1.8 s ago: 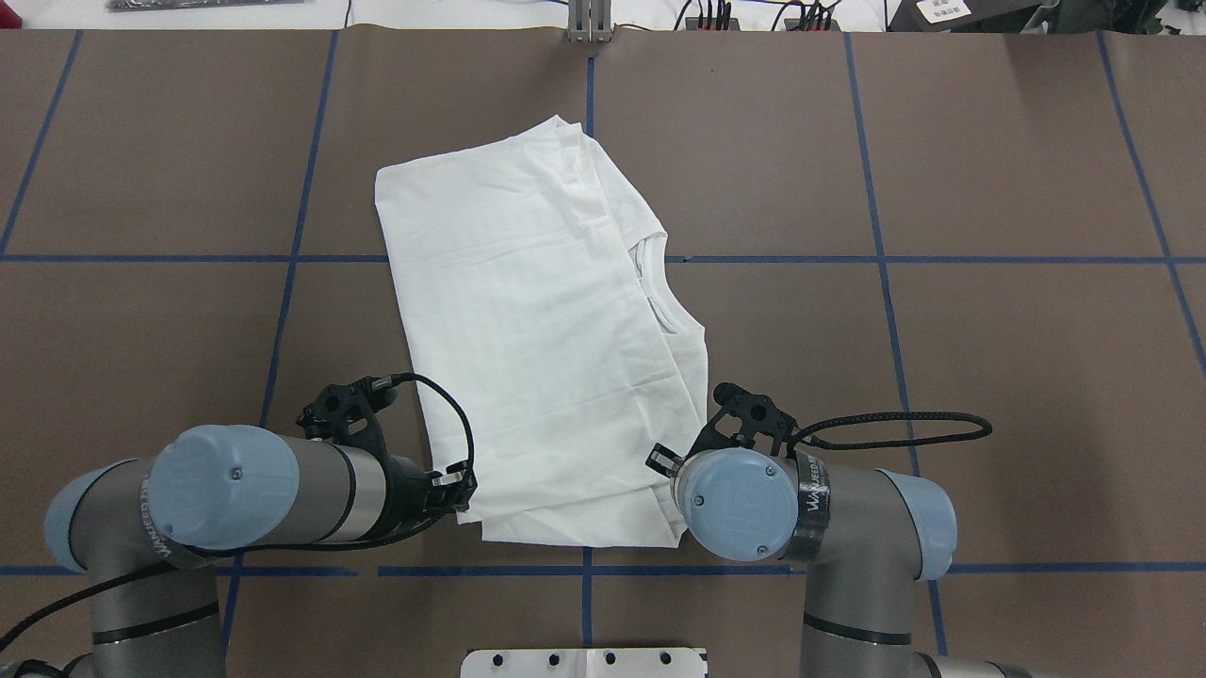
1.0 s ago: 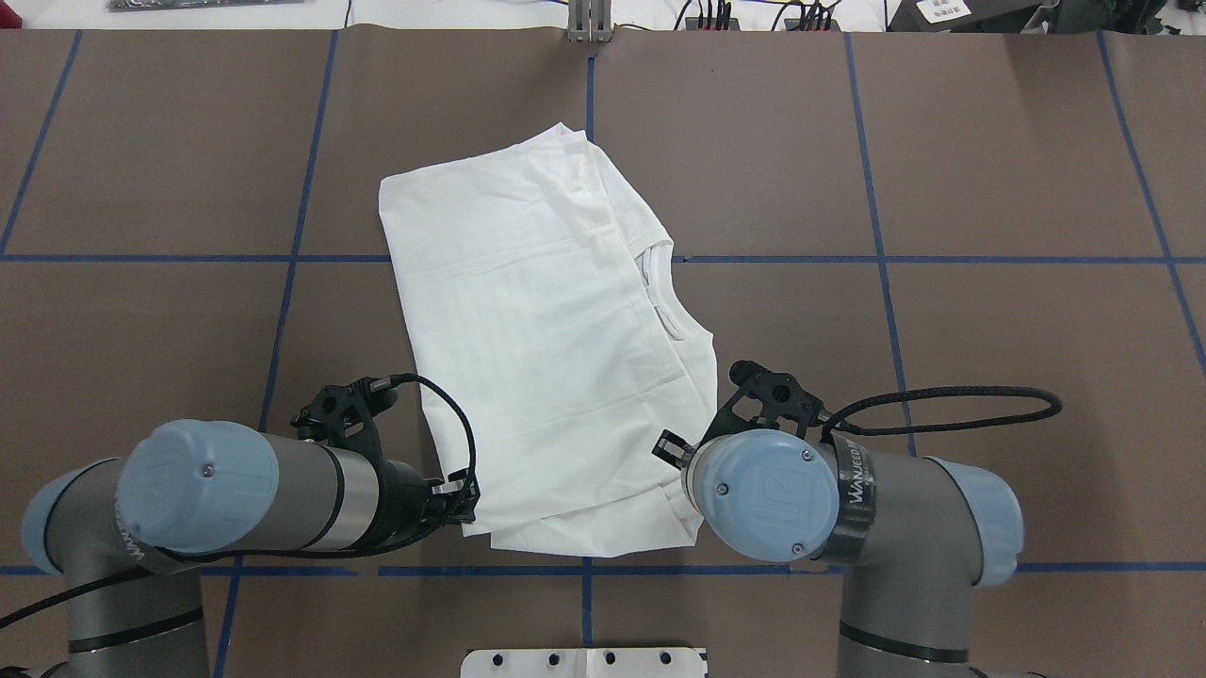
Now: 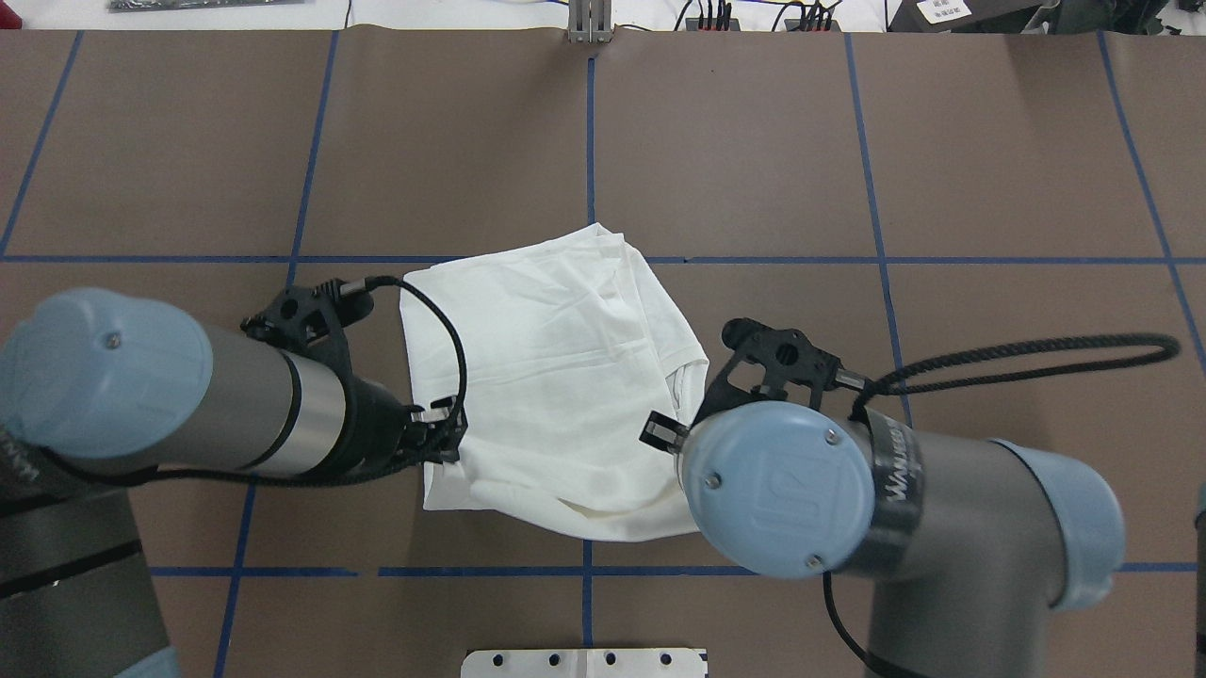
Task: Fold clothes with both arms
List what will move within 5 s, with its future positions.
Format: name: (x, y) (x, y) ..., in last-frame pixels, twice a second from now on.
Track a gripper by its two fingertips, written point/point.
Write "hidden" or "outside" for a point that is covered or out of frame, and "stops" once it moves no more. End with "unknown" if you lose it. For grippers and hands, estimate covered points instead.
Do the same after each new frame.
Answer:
white T-shirt: (556, 384) (543, 361) (531, 340) (529, 330) (527, 320) stops
robot's left gripper: (452, 462)/(453, 462) (415, 325)/(416, 324) (398, 268)/(399, 268) (400, 246)/(401, 246) (398, 239)/(427, 233) (311, 216)/(379, 217) (289, 209)/(358, 212) (289, 206)/(358, 210) (289, 210)/(358, 213) (284, 218)/(353, 220) (285, 220)/(354, 222)
robot's right gripper: (705, 457)/(709, 460) (640, 332)/(644, 334) (605, 266)/(608, 267) (610, 251)/(614, 252) (580, 243)/(603, 251) (527, 252)/(595, 272) (507, 307)/(575, 318) (533, 288)/(597, 294) (566, 208)/(628, 210) (566, 155)/(630, 158) (561, 195)/(627, 196)

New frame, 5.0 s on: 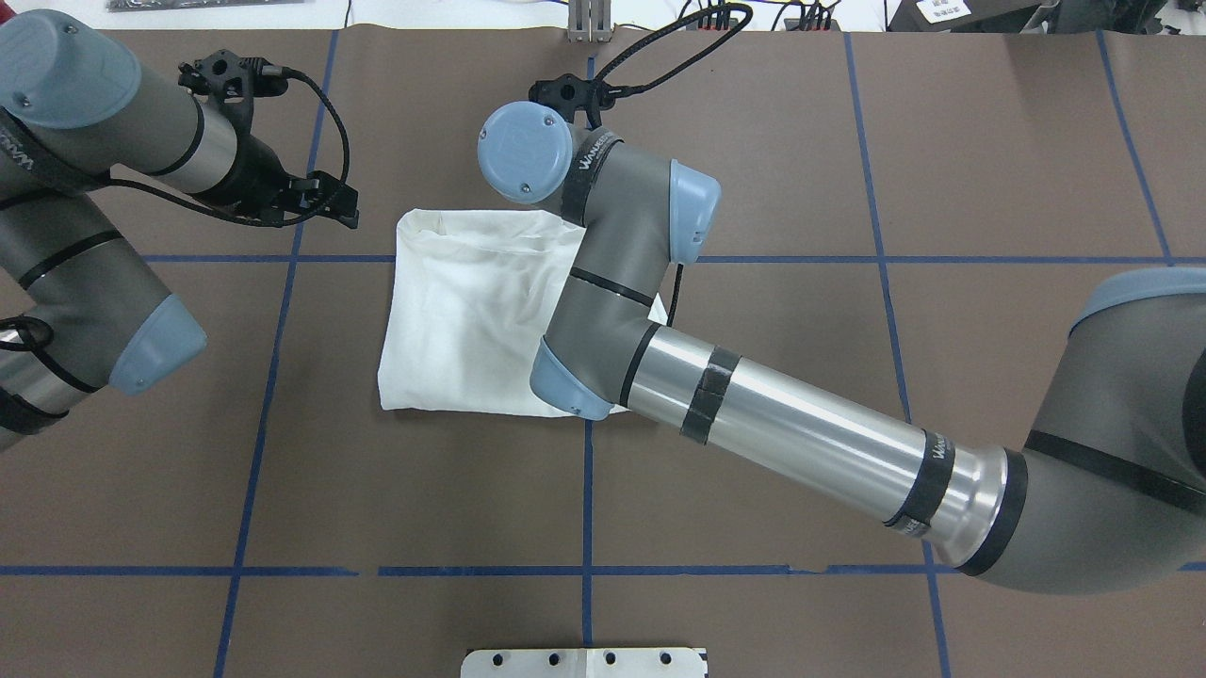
robot's left gripper: (285, 220)/(354, 222) (286, 218)/(354, 220) (287, 217)/(356, 217) (288, 218)/(358, 218) (289, 218)/(358, 218) (288, 218)/(358, 218) (289, 219)/(358, 219) (290, 219)/(359, 219) (290, 219)/(359, 219) (261, 235)/(331, 236) (133, 262)/(204, 277)
robot's right gripper: (562, 198)/(628, 199) (595, 227)/(657, 222) (639, 210)/(699, 198) (634, 198)/(696, 185) (608, 263)/(675, 259) (583, 337)/(652, 341) (587, 371)/(655, 375) (587, 391)/(655, 394) (584, 385)/(654, 387) (654, 282)/(731, 281) (881, 233)/(957, 215)

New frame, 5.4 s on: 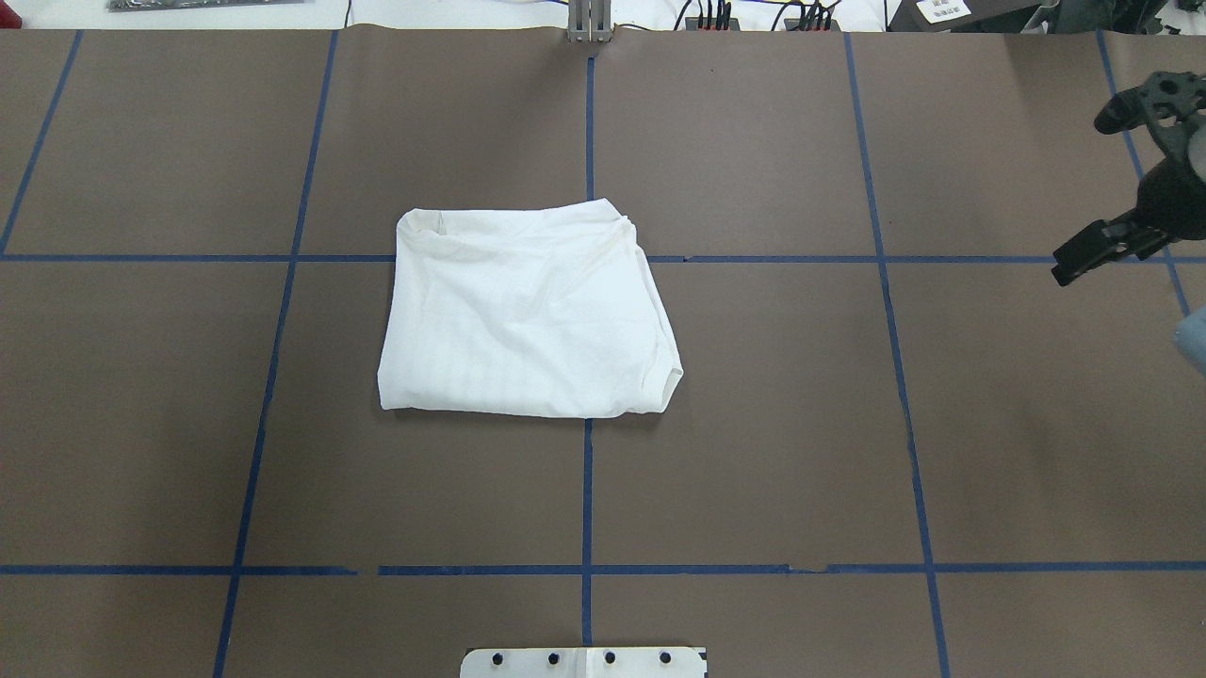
robot's right gripper: (1064, 280)/(1138, 255) outside outside outside outside outside stops

